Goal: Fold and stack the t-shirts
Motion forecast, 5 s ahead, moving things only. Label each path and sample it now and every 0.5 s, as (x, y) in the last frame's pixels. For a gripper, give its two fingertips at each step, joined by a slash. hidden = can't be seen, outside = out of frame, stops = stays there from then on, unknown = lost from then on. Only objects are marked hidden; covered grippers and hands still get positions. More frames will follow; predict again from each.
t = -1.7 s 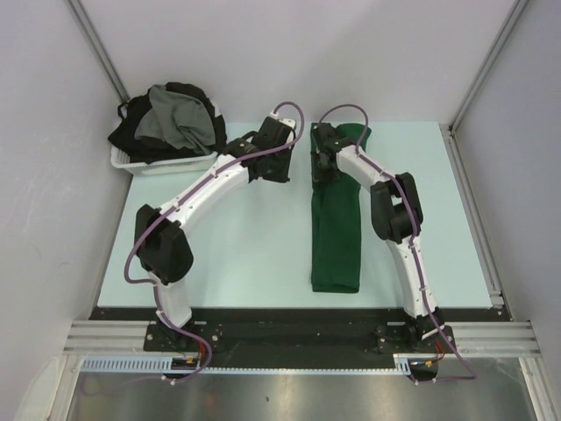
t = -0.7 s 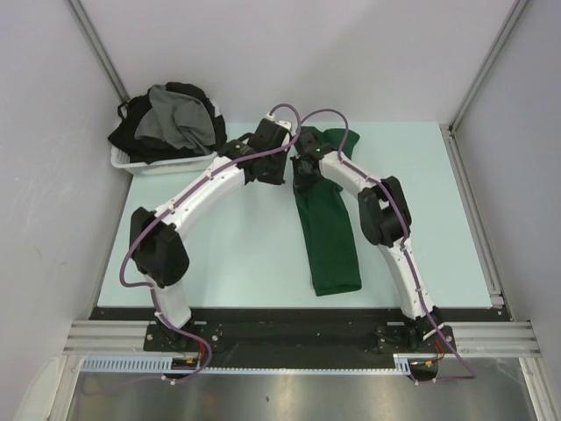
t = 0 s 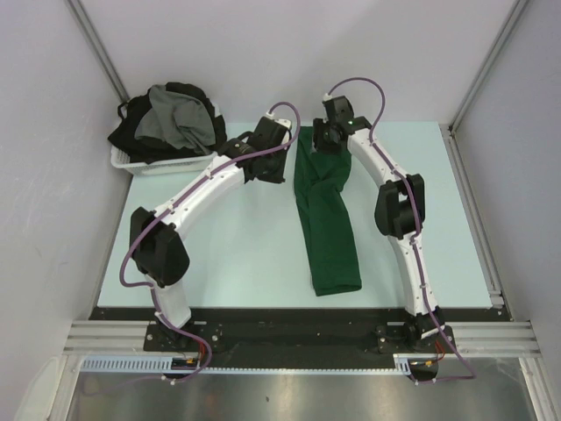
robot's left gripper: (276, 178)/(280, 178) (274, 177)/(278, 178) (274, 177)/(277, 178) (274, 178)/(277, 179) (273, 180)/(276, 181) (274, 180)/(278, 181) (291, 192)/(295, 193) (313, 199)/(316, 200) (294, 172)/(296, 172) (307, 174)/(309, 174) (309, 173)/(312, 173)
robot's right gripper: (313, 152)/(325, 153) (324, 163)/(336, 164) (327, 167)/(327, 167) (314, 156)/(314, 156) (311, 165)/(311, 165) (310, 166)/(325, 169) (326, 153)/(339, 155) (342, 161)/(342, 161) (352, 169)/(352, 169) (345, 213)/(345, 213) (337, 241)/(337, 241)

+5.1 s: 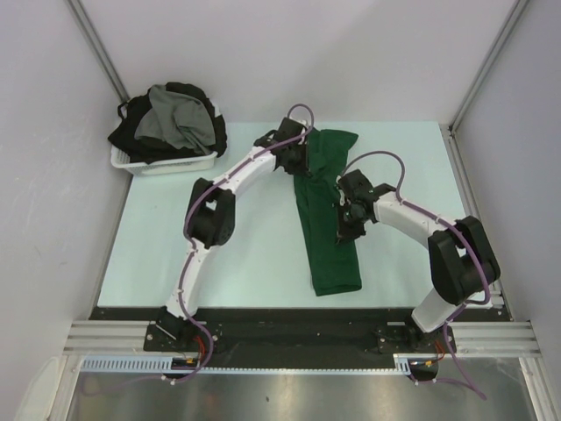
robot's left gripper: (308, 174)/(310, 174) (302, 170)/(304, 170) (291, 157)/(294, 157) (287, 161)/(290, 161) (286, 161)/(290, 161) (281, 173)/(285, 173) (276, 207)/(280, 208) (269, 228)/(273, 229) (274, 236)/(279, 237) (273, 241)/(277, 243) (271, 243)/(276, 245)
robot's right gripper: (337, 242)/(337, 242) (331, 252)/(331, 252) (329, 261)/(329, 261) (313, 270)/(313, 270) (319, 287)/(319, 287) (311, 253)/(319, 251) (344, 256)/(352, 256) (350, 281)/(359, 281) (346, 294)/(356, 295) (343, 296)/(353, 297) (340, 293)/(343, 294)

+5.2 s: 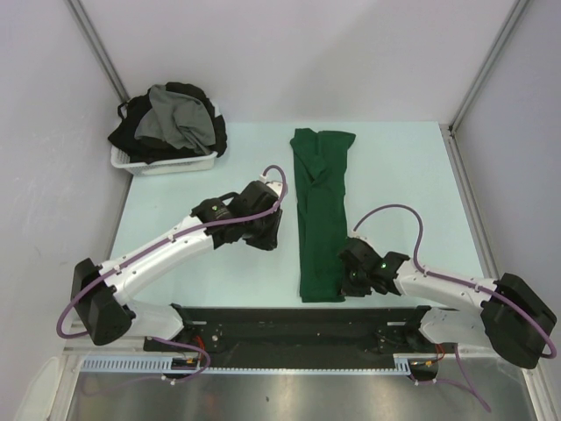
dark green t-shirt: (322, 212) (321, 209) (322, 208) (322, 208) (320, 198) (321, 193) (322, 189) (323, 185) (323, 182) (323, 179) (323, 176)
robot's left gripper: (271, 243)/(276, 245) (275, 243)/(279, 245) (284, 257)/(288, 258) (285, 273)/(289, 275) (287, 266)/(291, 267) (287, 256)/(290, 257) (284, 255)/(288, 257) stops
robot's right gripper: (341, 293)/(341, 293) (336, 279)/(336, 279) (340, 276)/(340, 276) (341, 276)/(341, 276) (334, 257)/(334, 257) (334, 243)/(334, 243) (336, 225)/(336, 225) (336, 209)/(336, 209) (336, 201)/(336, 201) (334, 185)/(334, 185) (335, 186)/(335, 186)

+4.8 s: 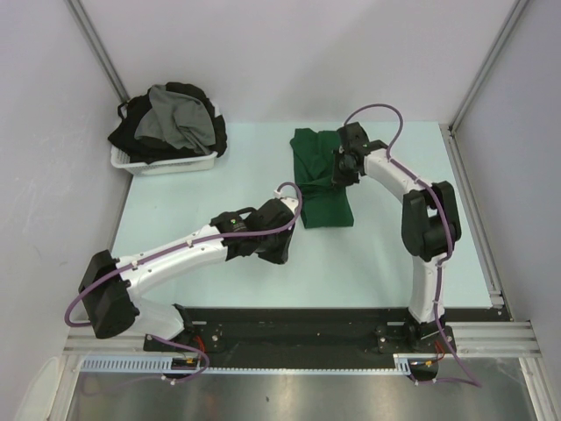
robot's left gripper: (282, 256)/(286, 258) (282, 258)/(286, 259) (281, 259)/(285, 261) (280, 259)/(284, 261) (281, 259)/(285, 260) (301, 224)/(305, 225) (279, 176)/(282, 176) (287, 179)/(291, 179) (282, 182)/(286, 183) (283, 178)/(286, 178) (288, 177)/(291, 177)
robot's right gripper: (336, 186)/(336, 186) (331, 175)/(331, 175) (330, 174)/(330, 174) (331, 169)/(331, 169) (319, 171)/(343, 175) (325, 147)/(351, 151) (351, 164)/(351, 164) (339, 186)/(339, 186) (318, 198)/(318, 198) (311, 221)/(311, 221) (311, 178)/(316, 178)

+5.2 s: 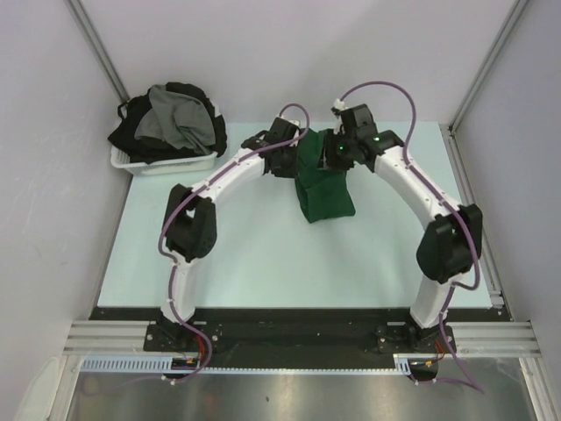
robot's left gripper: (291, 176)/(295, 176) (295, 171)/(299, 170) (301, 173)/(307, 172) (295, 176)/(304, 175) stops
robot's right gripper: (319, 167)/(325, 167) (345, 167)/(353, 168) (347, 171)/(354, 172) (346, 173)/(353, 173) (347, 175)/(353, 176) (345, 175)/(351, 176) (341, 176)/(347, 177) (340, 177)/(347, 178) stops

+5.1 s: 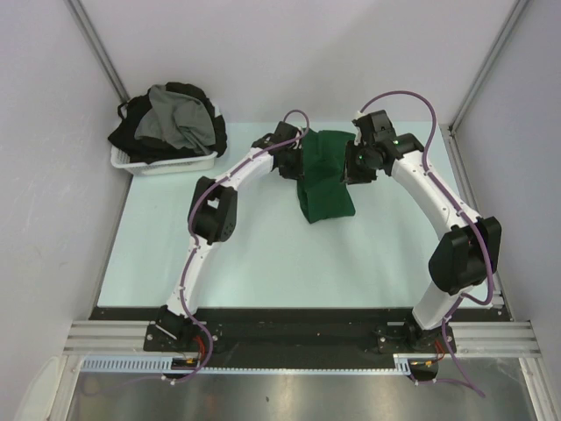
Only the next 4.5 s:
robot's left gripper: (301, 179)/(304, 179) (302, 179)/(302, 179) (304, 173)/(304, 173) (303, 167)/(303, 167) (300, 169)/(301, 169) (294, 170)/(303, 171) (293, 166)/(303, 167) (295, 166)/(304, 167) (298, 168)/(305, 168) (301, 166)/(302, 166)
robot's right gripper: (341, 181)/(347, 182) (339, 183)/(345, 183) (331, 195)/(335, 196) (330, 200)/(335, 201) stops

